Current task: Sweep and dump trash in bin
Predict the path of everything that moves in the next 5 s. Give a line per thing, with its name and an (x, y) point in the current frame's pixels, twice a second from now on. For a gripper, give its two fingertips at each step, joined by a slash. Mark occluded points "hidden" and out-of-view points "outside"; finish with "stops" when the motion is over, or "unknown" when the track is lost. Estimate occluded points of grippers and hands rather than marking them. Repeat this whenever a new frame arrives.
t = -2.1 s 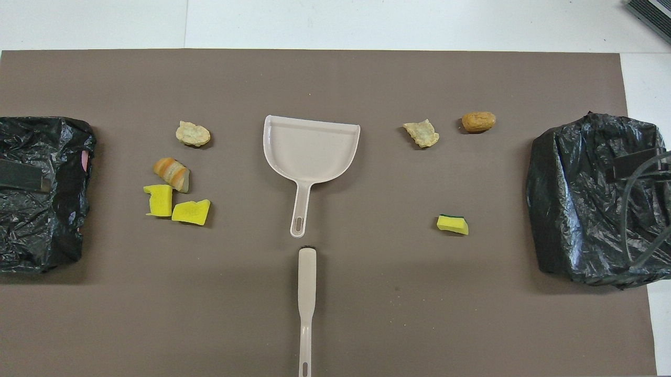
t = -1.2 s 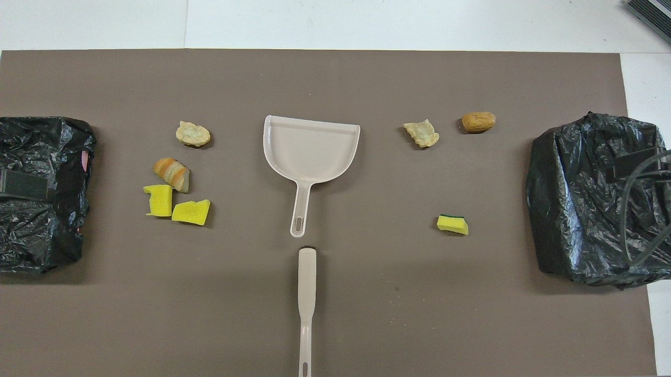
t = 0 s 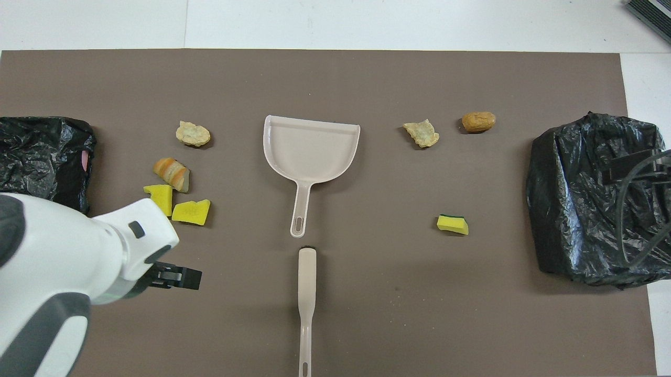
beige hand brush: (306, 308) (306, 308) (306, 308) (306, 308) (306, 309) (297, 303) (244, 298) (170, 276) (114, 221) (97, 197) (117, 200)
robot's left gripper: (186, 277)/(133, 270) (254, 302)/(206, 297) (302, 322)/(260, 317) (323, 342)/(283, 337) (313, 343)/(293, 340) (301, 334)/(290, 333) (248, 340)/(235, 338) (167, 316)/(154, 316) (112, 247)/(98, 248) (100, 230)/(87, 231) (116, 229)/(104, 230)
robot's right gripper: (670, 181)/(609, 178) (658, 181)/(597, 180) (563, 172)/(506, 175) (504, 161)/(454, 166) (492, 162)/(443, 167) (483, 163)/(435, 167) (428, 171)/(383, 170) (362, 189)/(320, 183) (322, 208)/(282, 203) (322, 211)/(289, 209) (310, 209)/(301, 209)

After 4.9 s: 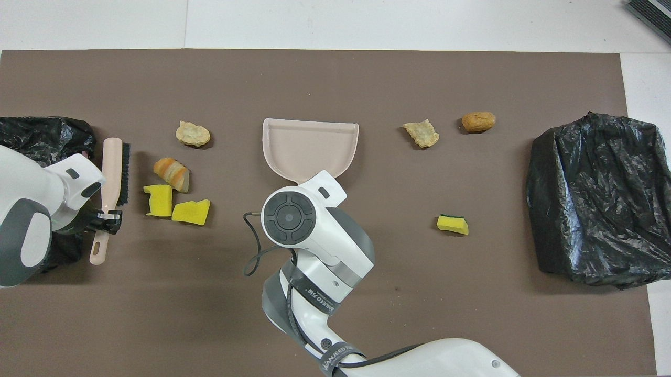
beige dustpan: (309, 162) (310, 161) (310, 161) (326, 152) (334, 167) (339, 191) (351, 197) (341, 200) (335, 200) stops
beige hand brush: (109, 196) (137, 210) (173, 214) (138, 191) (120, 190) (144, 216) (187, 241) (236, 241) (271, 237) (233, 210) (154, 171)
notched yellow sponge piece: (159, 200) (163, 204) (198, 210) (197, 208) (196, 207) (201, 208) (212, 208) (255, 205) (287, 202) stops
yellow sponge wedge: (191, 213) (191, 213) (224, 210) (224, 210) (224, 210) (229, 210) (239, 209) (279, 200) (310, 200) (316, 199) (317, 199)
orange-striped bread roll: (172, 174) (172, 174) (202, 177) (202, 177) (202, 177) (202, 177) (202, 176) (210, 174) stops
robot's left gripper: (111, 227)/(99, 228) (141, 239)/(129, 240) (180, 243)/(169, 244) (155, 219)/(143, 221) (118, 216)/(106, 219) (145, 250)/(133, 252) (193, 271)/(182, 273) (249, 269)/(238, 271) (282, 267)/(271, 267) (253, 245)/(241, 247) (160, 204)/(148, 205)
robot's right gripper: (312, 212)/(299, 211) (314, 207)/(301, 206) (318, 206)/(301, 205) (338, 202)/(325, 205) (393, 197)/(383, 207) (398, 192)/(396, 206) (409, 187)/(409, 200) (398, 188)/(398, 201) (392, 189)/(392, 202) stops

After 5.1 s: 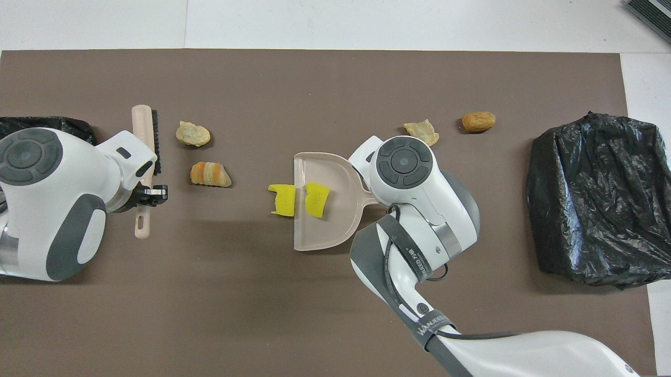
beige dustpan: (334, 200) (334, 200) (334, 200) (334, 200) (331, 200) (325, 199) (325, 199) (333, 196) (371, 184) (438, 171) (534, 169)
beige hand brush: (144, 165) (149, 148) (165, 171) (198, 191) (239, 205) (275, 223) (278, 224) (274, 220) (234, 213) (230, 258) (257, 283)
notched yellow sponge piece: (283, 200) (283, 200) (283, 200) (283, 200) (286, 205) (308, 218) (312, 217) (317, 216) (351, 206) (420, 195) (513, 195)
yellow sponge wedge: (317, 199) (317, 199) (317, 199) (317, 199) (314, 199) (334, 215) (334, 215) (344, 210) (381, 199) (451, 185) (544, 184)
orange-striped bread roll: (211, 174) (211, 174) (211, 174) (230, 175) (268, 182) (305, 194) (306, 194) (314, 191) (348, 180) (414, 167) (503, 166)
pale oval pastry piece: (193, 134) (193, 134) (194, 135) (223, 149) (261, 160) (304, 167) (301, 168) (309, 165) (340, 152) (404, 139) (492, 137)
robot's left gripper: (152, 200)/(140, 201) (151, 179)/(139, 179) (168, 203)/(157, 202) (206, 220)/(195, 220) (247, 234)/(236, 235) (282, 253)/(271, 253) (286, 254)/(275, 255) (282, 250)/(271, 251) (244, 247)/(232, 248) (238, 291)/(225, 292) (265, 315)/(253, 316)
robot's right gripper: (392, 190)/(392, 203) (392, 191)/(392, 204) (392, 191)/(392, 204) (392, 191)/(392, 204) (389, 193)/(389, 206) (383, 194)/(383, 206) (383, 193)/(383, 206) (393, 188)/(393, 201) (434, 172)/(435, 186) (508, 153)/(510, 167) (611, 145)/(615, 160)

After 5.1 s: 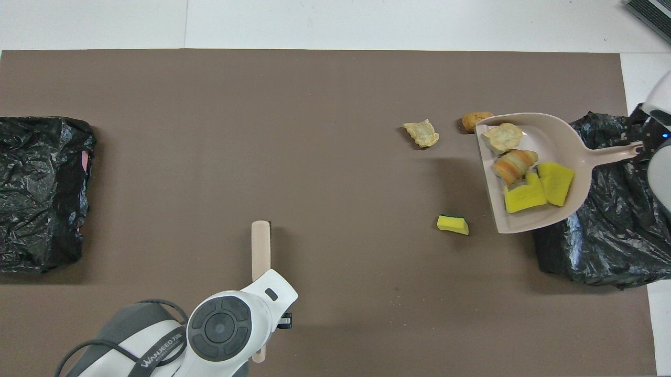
beige dustpan: (546, 169) (628, 196) (652, 202) (656, 199) (658, 194) (665, 183) (661, 189) (662, 187) (660, 186) (635, 182) (574, 168)
beige hand brush: (260, 286) (272, 291) (275, 291) stops
notched yellow sponge piece: (525, 195) (613, 221) (628, 223) (606, 217) (606, 224) (614, 224) stops
yellow sponge wedge: (556, 183) (645, 208) (662, 211) (657, 209) (653, 209) hidden (658, 205) (647, 211) (639, 214) hidden (648, 209)
orange-striped bread roll: (515, 165) (601, 192) (620, 195) (610, 192) (609, 192) (608, 193) (608, 193) (608, 193) (608, 193) (608, 193) hidden
pale oval pastry piece: (503, 137) (589, 163) (613, 167) (616, 161) (593, 168) (594, 168) (594, 168) (594, 168) (594, 168) (594, 168) hidden
robot's left gripper: (267, 318)/(255, 318) (279, 322)/(267, 323) (285, 321)/(266, 322) (292, 312)/(252, 316) (252, 253)/(213, 262) (207, 236)/(168, 245) (134, 222)/(92, 231) (54, 199)/(1, 207) (13, 190)/outside (20, 192)/outside (14, 189)/outside
robot's right gripper: (625, 147)/(629, 162) outside outside outside outside outside outside outside outside outside (668, 201)/(657, 217)

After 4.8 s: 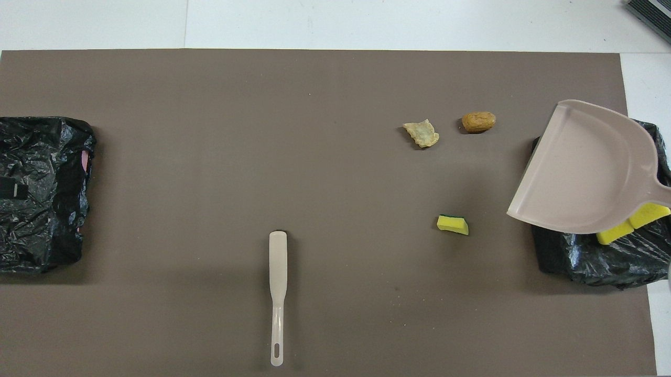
beige dustpan: (599, 174) (518, 155) (453, 144) (362, 156) (323, 152) (309, 152) stops
robot's left gripper: (18, 192)/outside (13, 181)/outside (17, 178)/outside (22, 182)/outside (21, 184)/outside (25, 186)/outside (26, 186)/outside (49, 174)/outside (104, 140)/(50, 139) (189, 131)/(141, 130) (248, 162)/(205, 156)
robot's right gripper: outside (589, 209)/(574, 220) (482, 200)/(467, 205) (374, 211)/(360, 211) (320, 206)/(306, 205) (317, 198)/(300, 197) (325, 194)/(286, 192) (326, 214)/(282, 214) (321, 281)/(276, 281) (305, 318)/(260, 318) (304, 315)/(263, 316)

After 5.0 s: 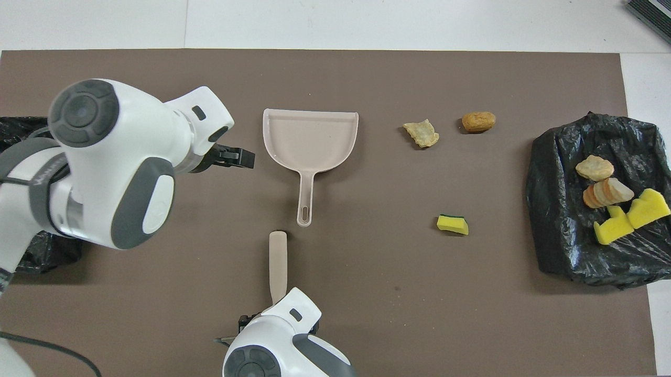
beige dustpan: (309, 153) (309, 153) (309, 153) (309, 153) (309, 154) (305, 155) (296, 152) (296, 151) (297, 151) (294, 149) (286, 146)
beige hand brush: (278, 292) (278, 292) (282, 292) (308, 287) (343, 280) (408, 265) (455, 228) (501, 162) (520, 124) (488, 137) (450, 153)
pale ridged dumpling piece: (421, 133) (421, 133) (421, 133) (421, 133) (421, 133) (421, 133) (421, 133) (421, 133) (421, 133) (416, 133) (404, 134)
brown nugget: (478, 121) (478, 121) (478, 121) (478, 121) (478, 121) (478, 121) (478, 121) (478, 121) (478, 122) (463, 129) (428, 146)
robot's left gripper: (247, 162)/(204, 156) (288, 168)/(248, 162) (311, 179)/(272, 172) (321, 191)/(284, 184) (313, 200)/(292, 196) (282, 201)/(279, 200) (253, 200)/(250, 198) (260, 204)/(242, 196) (268, 197)/(241, 185) (262, 193)/(250, 187) (253, 191)/(242, 183)
robot's right gripper: (304, 315)/(263, 316) (299, 322)/(268, 323) (289, 321)/(278, 321) (314, 317)/(303, 318) (356, 307)/(344, 309) (424, 291)/(412, 294) (474, 260)/(463, 263) (521, 190)/(510, 194) (545, 147)/(534, 152) (514, 164)/(504, 168) (464, 191)/(455, 196)

